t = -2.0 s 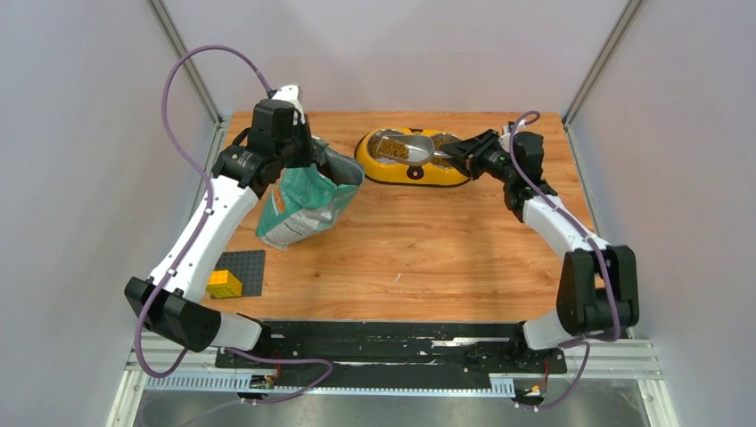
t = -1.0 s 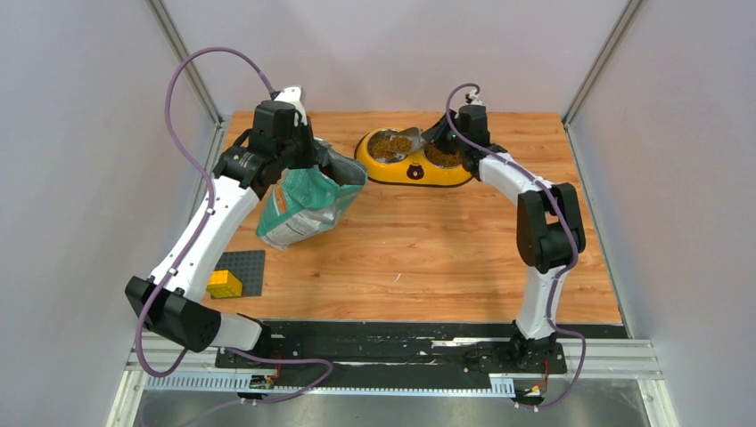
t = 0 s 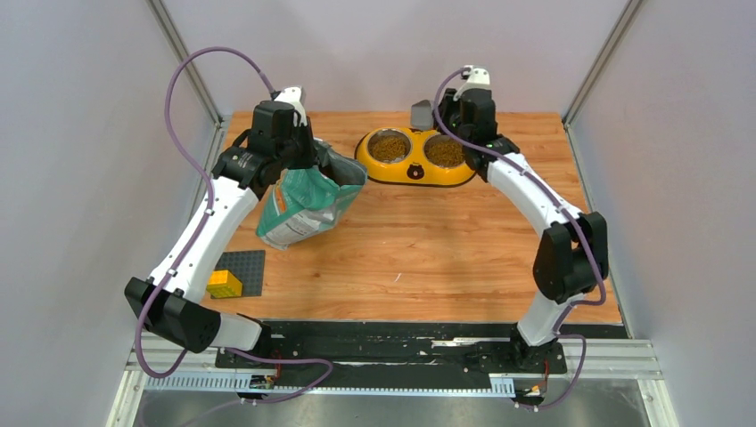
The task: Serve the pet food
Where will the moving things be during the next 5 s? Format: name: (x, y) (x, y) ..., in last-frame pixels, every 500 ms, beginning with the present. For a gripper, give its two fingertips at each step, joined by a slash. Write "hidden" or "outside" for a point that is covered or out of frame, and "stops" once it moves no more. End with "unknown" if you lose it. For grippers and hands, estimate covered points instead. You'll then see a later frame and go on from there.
green dog food bag: (308, 198) (311, 200) (317, 203) (326, 205) (334, 208) (338, 209) (335, 209) (330, 209) (323, 208) (317, 206) (313, 204)
grey metal scoop: (424, 114) (434, 151) (430, 174) (414, 180) (399, 187) (388, 186) (385, 184) (394, 185) (403, 185) (410, 179) (427, 163)
robot's left gripper: (315, 153)/(315, 153) (326, 160)/(326, 160) (357, 175)/(357, 175) (374, 177)/(374, 177) (381, 183)/(381, 183) (377, 180)/(377, 180) (373, 175)/(373, 175) (365, 167)/(365, 167) (354, 164)/(354, 164) (347, 161)/(347, 161) (337, 161)/(337, 161)
robot's right gripper: (436, 112)/(443, 113) (476, 144)/(481, 146) (464, 176)/(466, 177) (456, 187)/(459, 188) (421, 195)/(425, 197) (383, 199)/(388, 201) (378, 196)/(381, 199) (412, 182)/(414, 185) (437, 174)/(438, 177) (446, 171)/(446, 175) (456, 160)/(455, 164)

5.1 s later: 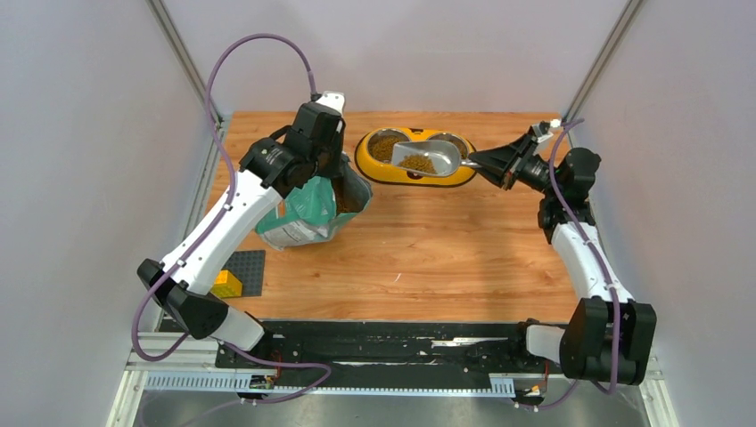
grey metal scoop: (432, 158) (469, 143) (479, 132) (469, 134) (475, 130) (493, 159) (513, 189) (518, 201) stops
robot's left gripper: (334, 162)/(334, 162) (334, 163)/(334, 163) (336, 165)/(336, 165) (335, 165)/(335, 165) (333, 165)/(333, 165) (331, 166)/(331, 166) (338, 172)/(338, 172) (336, 173)/(336, 173) stops
robot's right gripper: (470, 154)/(468, 159) (499, 143)/(499, 148) (500, 130)/(503, 134) (482, 128)/(487, 131) (483, 125)/(489, 126) (523, 125)/(530, 128) (543, 194)/(545, 200) (537, 198)/(543, 229) (548, 195)/(563, 226) (410, 192)/(434, 189) (341, 196)/(367, 186)

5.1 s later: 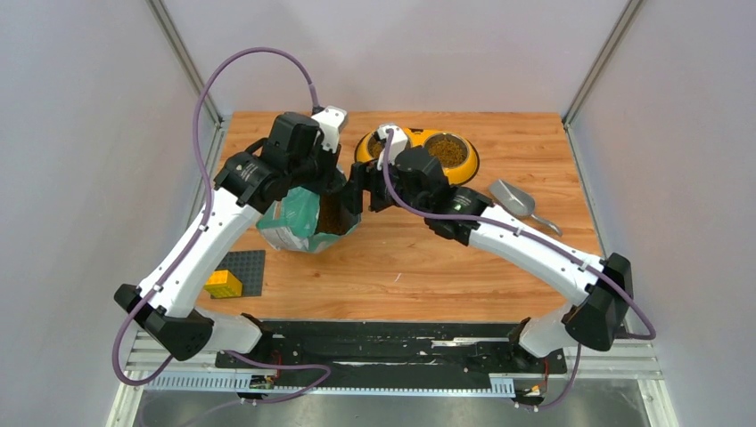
green dog food bag: (307, 210) (306, 206) (311, 199) (312, 199) (314, 198) (315, 197) (317, 197) (340, 205) (328, 210) (317, 215) (315, 216)
robot's left gripper: (335, 178)/(335, 178) (329, 172)/(331, 172) (294, 179)/(325, 201) (313, 206)/(333, 237) (319, 200)/(339, 228) (323, 198)/(341, 219) (327, 207)/(327, 207) (333, 199)/(333, 199) (306, 193)/(306, 193) (291, 209)/(291, 209) (291, 212)/(291, 212)
robot's right gripper: (338, 195)/(363, 186) (341, 176)/(342, 176) (347, 163)/(348, 163) (352, 166)/(353, 166) (349, 167)/(351, 167) (347, 169)/(348, 169) (356, 165)/(357, 165) (396, 138)/(397, 138) (408, 137)/(436, 129) (363, 177)/(367, 155) (336, 172)/(327, 146)

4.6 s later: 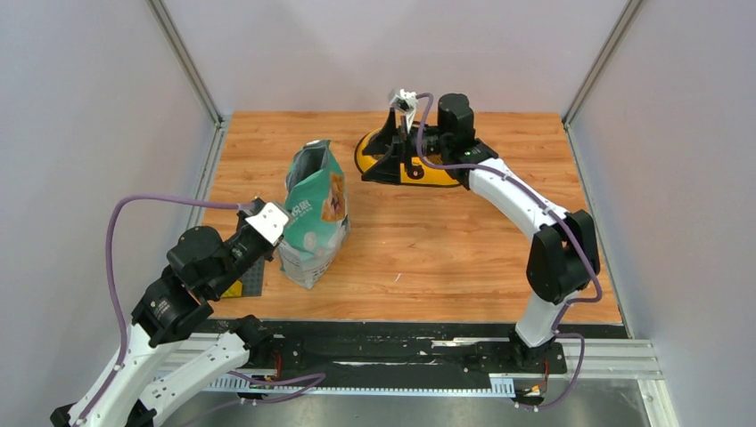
green dog food bag: (315, 216) (315, 216) (314, 218) (329, 215) (347, 211) (374, 199) (383, 205) stops
robot's left gripper: (291, 209)/(291, 209) (291, 213)/(291, 213) (289, 216)/(289, 216) (283, 212)/(283, 212) (314, 189)/(314, 189) (346, 160)/(346, 160) (351, 169)/(354, 177) (359, 176)/(360, 182) (355, 174)/(358, 196) (353, 174)/(354, 184) (351, 180)/(351, 180)
robot's right gripper: (361, 177)/(361, 153) (335, 172)/(326, 146) (327, 183)/(313, 162) (326, 173)/(325, 172) (366, 173)/(367, 172) (403, 171)/(404, 171) (405, 179)/(419, 155) (403, 191)/(407, 160) (401, 196)/(403, 158) (396, 178)/(397, 166) (399, 172)/(399, 171)

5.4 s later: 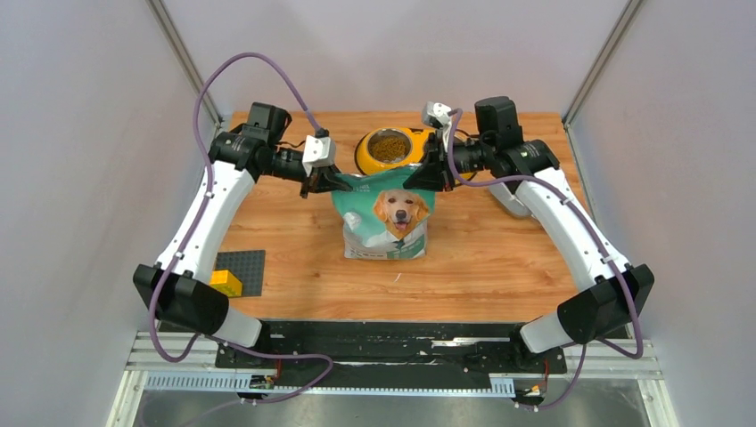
robot's left gripper: (352, 189)/(352, 189) (342, 178)/(345, 198) (332, 157)/(341, 180) (338, 173)/(340, 177) (339, 181)/(339, 182) (341, 178)/(341, 178) (340, 179)/(340, 179) (342, 176)/(342, 176) (338, 176)/(338, 176) (334, 166)/(337, 188) (339, 177)/(340, 186)
robot's right gripper: (405, 185)/(405, 182) (388, 193)/(396, 162) (380, 167)/(391, 127) (338, 182)/(341, 166) (345, 179)/(345, 170) (343, 178)/(343, 175) (348, 177)/(348, 176) (373, 172)/(373, 170) (444, 157)/(444, 156) (401, 186)/(409, 145) (355, 189)/(354, 162)

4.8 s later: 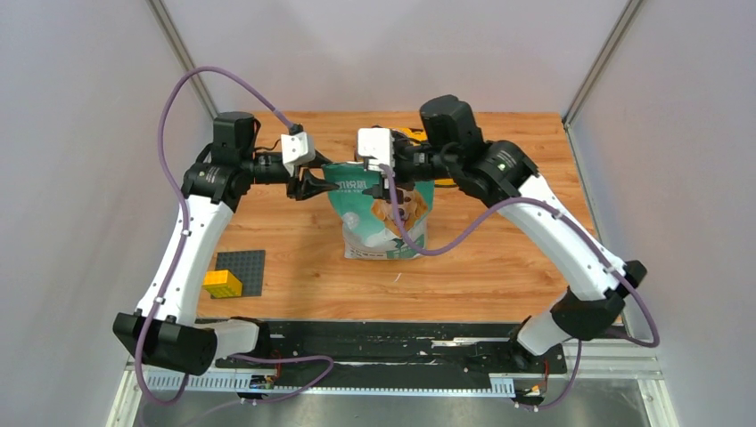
robot's left gripper: (336, 168)/(339, 186) (341, 183)/(341, 183) (341, 183)/(341, 183) (340, 177)/(341, 178) (342, 181)/(342, 181) (342, 179)/(342, 179) (342, 177)/(342, 177) (341, 178)/(341, 178) (335, 164)/(337, 184) (338, 169)/(339, 181) (339, 172)/(339, 179)
robot's right gripper: (364, 191)/(364, 158) (352, 189)/(349, 161) (346, 174)/(345, 164) (347, 179)/(347, 175) (347, 179)/(347, 178) (361, 176)/(361, 174) (396, 171)/(396, 169) (437, 166)/(437, 165) (434, 172)/(446, 135) (352, 174)/(354, 144) (346, 173)/(346, 163)

